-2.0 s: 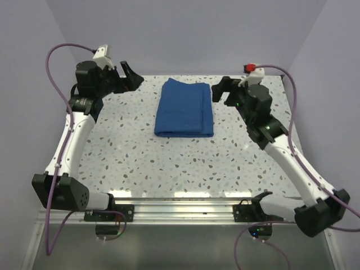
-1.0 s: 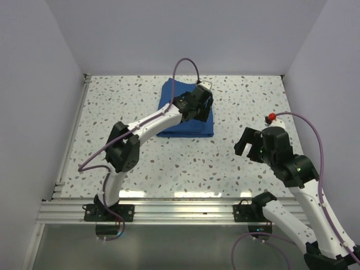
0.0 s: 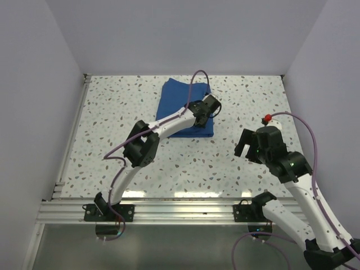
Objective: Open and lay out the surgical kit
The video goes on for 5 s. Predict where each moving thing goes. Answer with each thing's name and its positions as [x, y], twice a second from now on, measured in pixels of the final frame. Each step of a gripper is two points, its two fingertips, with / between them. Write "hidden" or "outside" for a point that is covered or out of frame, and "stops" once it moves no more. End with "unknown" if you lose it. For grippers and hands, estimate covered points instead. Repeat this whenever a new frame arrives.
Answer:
blue surgical drape: [184, 109] [173, 110] [162, 111] [161, 111] [164, 110] [173, 110] [185, 112] stops
robot's left gripper: [196, 123]/[196, 123] [129, 86]/[137, 85] [109, 121]/[128, 118] [112, 126]/[130, 123] [120, 131]/[133, 129] [125, 120]/[136, 118] [122, 127]/[134, 125] [121, 139]/[133, 136] [125, 148]/[136, 145] stops
robot's right gripper: [236, 148]/[256, 154] [221, 123]/[241, 127] [177, 108]/[195, 108] [167, 128]/[181, 125] [179, 125]/[179, 125] [254, 114]/[268, 118] [254, 111]/[272, 118] [241, 93]/[253, 101] [238, 84]/[249, 91] [240, 86]/[251, 92] [247, 91]/[248, 91]

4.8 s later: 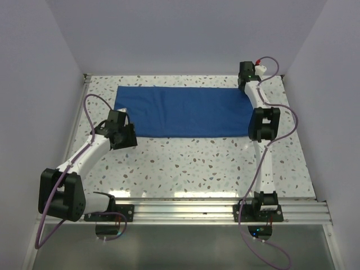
blue surgical drape: [185, 112] [185, 112] [185, 112] [185, 115] [184, 128] [183, 142] [184, 146] stops
steel scissors: hidden hidden hidden [204, 116] [204, 120] stops
robot's left gripper: [125, 146]/[136, 144] [124, 145]/[135, 143] [119, 126]/[132, 123] [115, 106]/[129, 101] [115, 106]/[127, 98] [108, 131]/[118, 122] [132, 142]/[138, 139] [142, 159]/[144, 157] [140, 171]/[142, 169] [144, 173]/[144, 173] [145, 181]/[145, 181]
robot's right gripper: [246, 90]/[249, 92] [247, 91]/[247, 91] [233, 84]/[233, 84] [238, 135]/[238, 135] [247, 180]/[247, 181] [243, 155]/[264, 161] [226, 136]/[245, 145] [215, 92]/[228, 101] [215, 90]/[225, 97] [212, 84]/[222, 91] [215, 88]/[228, 96]

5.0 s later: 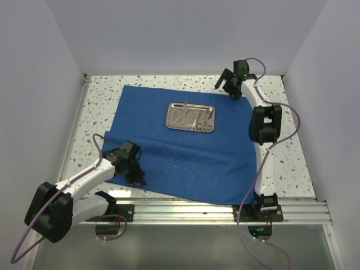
robot's left gripper: [146, 183]/[146, 183] [144, 172]/[158, 166] [138, 183]/[145, 181] [151, 192]/[151, 192] [160, 178]/[181, 177] [118, 111]/[135, 105] [109, 114]/[123, 107] [113, 111]/[125, 106] [116, 110]/[123, 107] [121, 105]/[121, 105] [115, 99]/[120, 96]
robot's right gripper: [216, 88]/[229, 97] [214, 98]/[229, 106] [222, 118]/[239, 126] [224, 129]/[241, 136] [226, 136]/[243, 143] [224, 108]/[241, 116] [238, 108]/[254, 116] [246, 102]/[261, 110] [251, 105]/[256, 108] [250, 102]/[250, 102] [246, 94]/[251, 99]

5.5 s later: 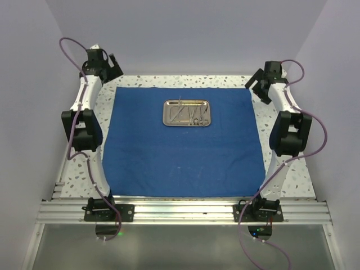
thin steel forceps: [179, 107] [179, 107] [179, 107] [180, 107] [181, 107] [186, 107] [189, 107] stops
robot's left gripper: [106, 82]/[121, 74] [139, 87]/[153, 81] [171, 92]/[185, 94] [168, 111]/[179, 114] [172, 112]/[180, 114] [178, 109]/[178, 109] [180, 108]/[180, 108] [174, 107]/[181, 108] [171, 112]/[177, 113] [174, 99]/[181, 101] [179, 100]/[184, 102]
robot's right gripper: [248, 89]/[261, 100] [222, 117]/[240, 124] [228, 130]/[247, 136] [233, 136]/[253, 142] [233, 137]/[254, 143] [233, 138]/[253, 144] [233, 139]/[254, 143] [232, 138]/[253, 142] stops

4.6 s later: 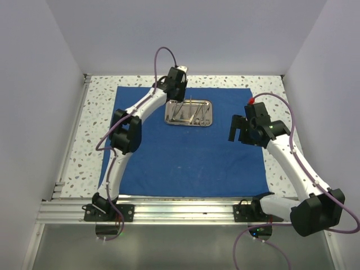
steel scalpel handle: [178, 113] [178, 113] [178, 113] [177, 112] [168, 106] [171, 140] [192, 160] [191, 164] stops
robot's left gripper: [175, 97]/[182, 98] [179, 102]/[185, 103] [182, 104]/[184, 104] [183, 103]/[183, 103] [173, 96]/[173, 96] [174, 133]/[174, 133] [194, 154]/[194, 154] [195, 128]/[210, 128] [170, 100]/[181, 103] [171, 99]/[181, 101] [173, 103]/[179, 104]
robot's right gripper: [231, 138]/[251, 142] [231, 138]/[252, 141] [232, 138]/[252, 141] [231, 138]/[252, 141] [230, 138]/[250, 142] [231, 143]/[252, 147] [234, 149]/[255, 153] [236, 147]/[258, 150] [239, 136]/[261, 140] [236, 132]/[258, 136] [235, 131]/[256, 133]

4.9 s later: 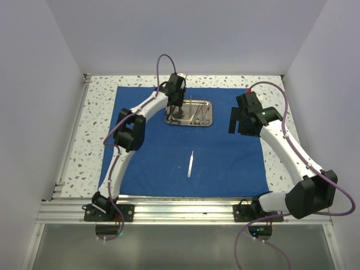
steel scalpel handle: [173, 111] [172, 111] [172, 110] [172, 93] [181, 134] [185, 158] [185, 166] stops
robot's left gripper: [172, 102]/[179, 104] [175, 103]/[176, 103] [176, 102]/[176, 102] [175, 87]/[175, 87] [181, 123]/[181, 123] [185, 150]/[185, 150] [183, 134]/[202, 136] [170, 94]/[186, 94] [183, 101]/[195, 101] [187, 103]/[195, 104] [188, 103]/[188, 103]
robot's right gripper: [235, 131]/[256, 134] [237, 130]/[258, 132] [237, 129]/[258, 132] [236, 129]/[257, 132] [239, 129]/[260, 134] [238, 143]/[259, 148] [240, 142]/[261, 147] [242, 133]/[264, 138] [239, 133]/[260, 136] stops

